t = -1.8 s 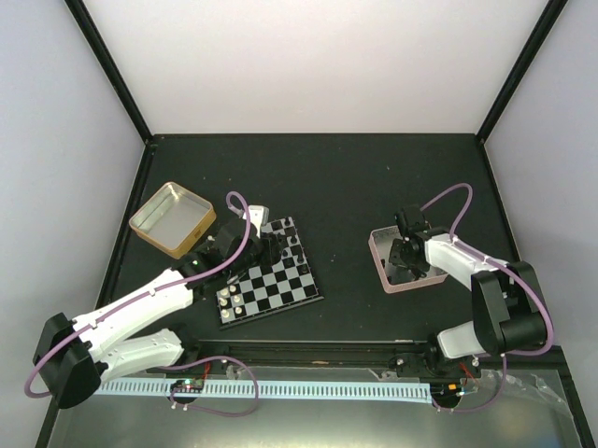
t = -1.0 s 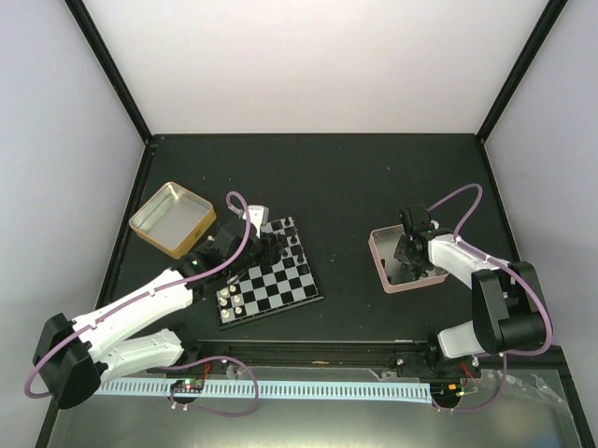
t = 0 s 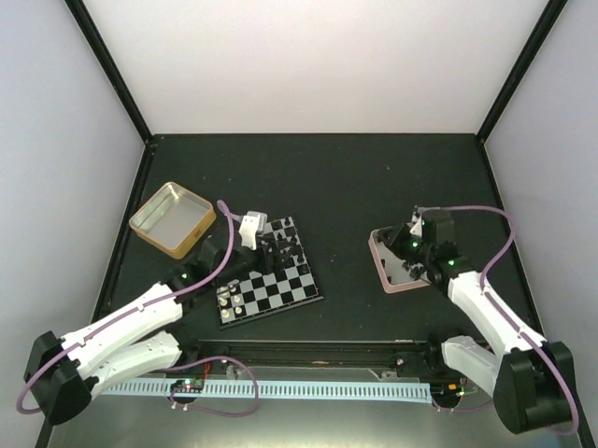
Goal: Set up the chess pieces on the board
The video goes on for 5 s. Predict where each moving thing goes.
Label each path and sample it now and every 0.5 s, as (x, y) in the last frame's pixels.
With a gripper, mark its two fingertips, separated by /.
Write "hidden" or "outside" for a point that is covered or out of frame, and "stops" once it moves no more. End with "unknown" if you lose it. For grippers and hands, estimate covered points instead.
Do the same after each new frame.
black chess piece: (380, 236) (350, 239) (320, 241) (309, 243) (307, 244) hidden hidden hidden hidden hidden hidden
left gripper: (295, 243)/(294, 255) (302, 243)/(301, 257) (309, 244)/(307, 259) (310, 244)/(309, 254) (305, 248)/(304, 253) (284, 273)/(280, 277) (301, 280)/(296, 283) (311, 283)/(306, 286) stops
right gripper: (379, 234)/(381, 239) (350, 235)/(351, 241) (320, 237)/(321, 243) (310, 238)/(311, 245) (312, 238)/(314, 249) (331, 233)/(336, 249) (370, 229)/(369, 244) (388, 227)/(385, 243) stops

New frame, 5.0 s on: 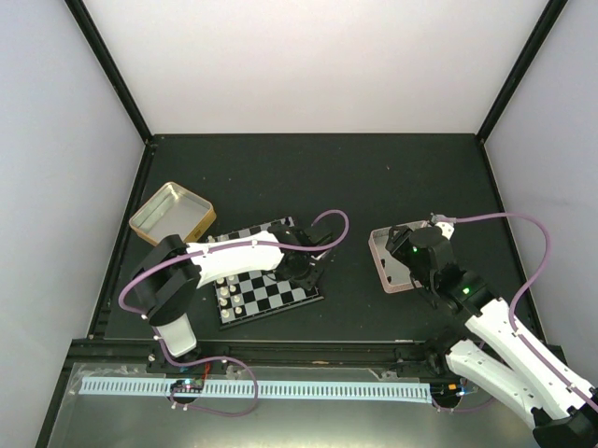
left gripper: (313, 283)/(308, 286) (312, 285)/(307, 287) (312, 285)/(307, 287) (313, 283)/(307, 287) (315, 282)/(307, 286) (304, 278)/(297, 282) (300, 257)/(296, 267) (301, 250)/(297, 262) stops
right gripper: (391, 228)/(387, 244) (391, 228)/(387, 244) (391, 228)/(387, 244) (391, 229)/(387, 244) (391, 229)/(387, 245) (396, 239)/(394, 251) (398, 254)/(405, 262) (397, 259)/(407, 266) (397, 258)/(406, 265) (397, 258)/(405, 264) (393, 244)/(396, 249)

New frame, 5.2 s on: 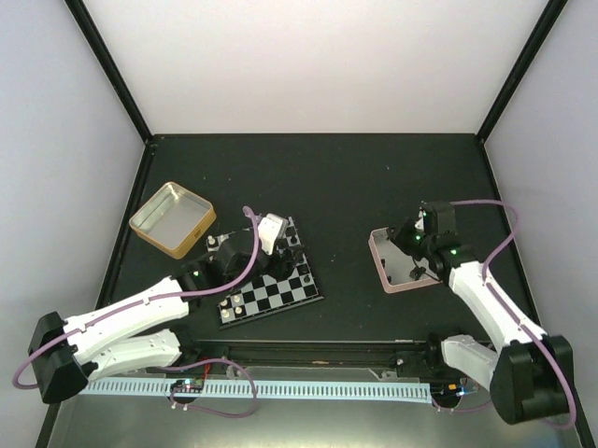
black chess pawn: (389, 234) (336, 242) (323, 245) (319, 247) hidden hidden hidden hidden hidden hidden hidden
left gripper: (304, 248)/(300, 260) (314, 249)/(310, 262) (310, 250)/(306, 263) (301, 259)/(297, 273) (291, 282)/(286, 294) (287, 289)/(281, 301) (285, 286)/(279, 298) (282, 284)/(276, 297) (280, 287)/(273, 300) (284, 289)/(278, 304) (288, 289)/(282, 303)
right gripper: (389, 231)/(390, 237) (336, 239)/(337, 244) (323, 243)/(324, 248) (319, 250)/(320, 255) (322, 263)/(323, 268) (318, 278)/(321, 283) (311, 280)/(315, 285) (306, 282)/(310, 287) (304, 282)/(307, 287) (302, 285)/(305, 289) (299, 288)/(302, 293)

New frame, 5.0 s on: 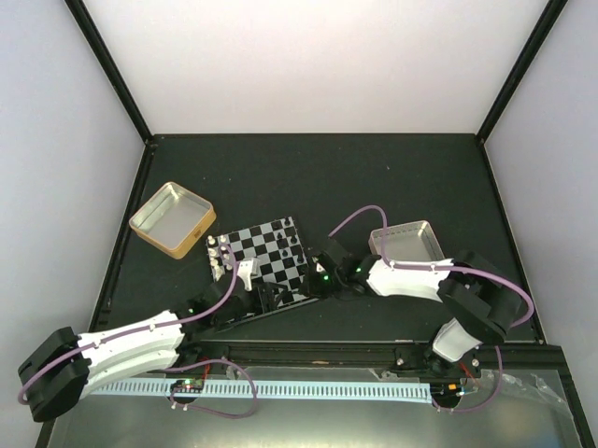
black chess pawn: hidden (293, 290) (291, 290) (290, 289) (289, 288) hidden hidden hidden hidden hidden (292, 273)
left gripper: (288, 289)/(282, 303) (291, 289)/(286, 302) (292, 289)/(287, 300) (292, 288)/(287, 298) (289, 286)/(286, 291) (286, 280)/(281, 284) (293, 282)/(288, 285) (296, 281)/(291, 284) (296, 275)/(291, 279) (292, 262)/(288, 269) (287, 248)/(285, 259)
right gripper: (299, 288)/(302, 293) (294, 287)/(296, 292) (292, 287)/(294, 292) (291, 287)/(293, 291) (296, 278)/(299, 287) (324, 259)/(329, 271) (348, 259)/(351, 271) (350, 259)/(352, 273) (355, 259)/(357, 271) (365, 258)/(370, 268) (375, 257)/(382, 265)

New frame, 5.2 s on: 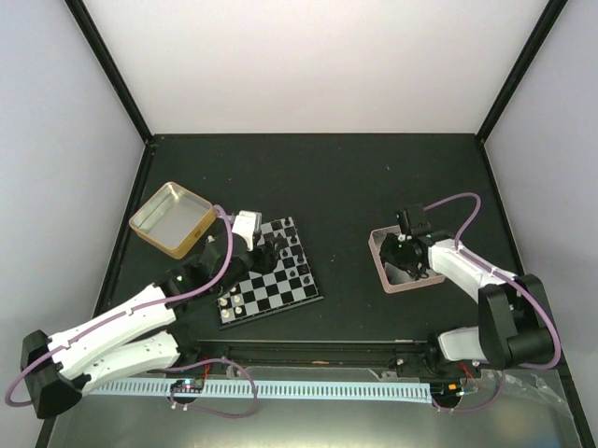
black chess piece: (383, 262) (382, 263) hidden hidden hidden hidden hidden hidden hidden (310, 290) (310, 290)
left gripper: (285, 242)/(283, 254) (284, 243)/(282, 256) (281, 242)/(280, 255) (277, 240)/(276, 253) (273, 238)/(272, 252) (261, 238)/(261, 252) (255, 240)/(255, 254) (254, 240)/(254, 254) (254, 240)/(254, 254) (259, 241)/(258, 255) (263, 242)/(262, 256)
right gripper: (380, 257)/(388, 263) (380, 260)/(386, 265) (374, 259)/(378, 263) (364, 255)/(368, 260) (354, 252)/(358, 256) (319, 274)/(323, 278) (305, 288)/(310, 292) (304, 291)/(311, 294) (315, 284)/(323, 288) (367, 257)/(376, 263) (390, 252)/(397, 259)

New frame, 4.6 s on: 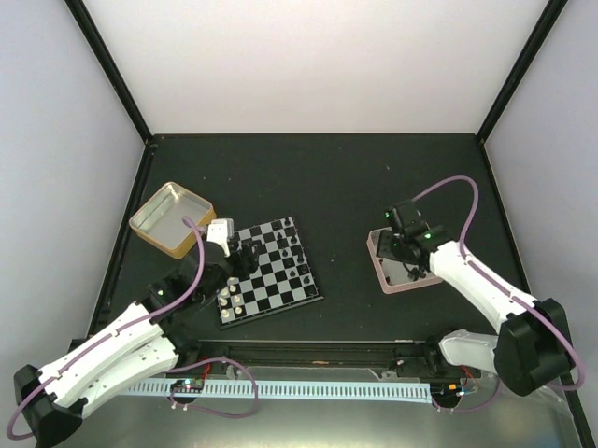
pink metal tray: (406, 258) (403, 259) (400, 261) (387, 266) (377, 266) (369, 266) stops
left gripper: (260, 242)/(259, 256) (264, 242)/(262, 256) (267, 242)/(266, 256) (270, 243)/(268, 256) (273, 244)/(271, 257) (275, 244)/(273, 257) (274, 242)/(271, 255) (271, 241)/(269, 254) (269, 241)/(267, 254) stops
right gripper: (377, 252)/(386, 259) (393, 252)/(400, 259) (408, 253)/(414, 259) (409, 266)/(412, 272) (389, 256)/(393, 263) (368, 248)/(372, 256) (353, 252)/(360, 262) (345, 250)/(353, 261) (348, 251)/(355, 262) (347, 251)/(353, 261) (341, 250)/(348, 259)

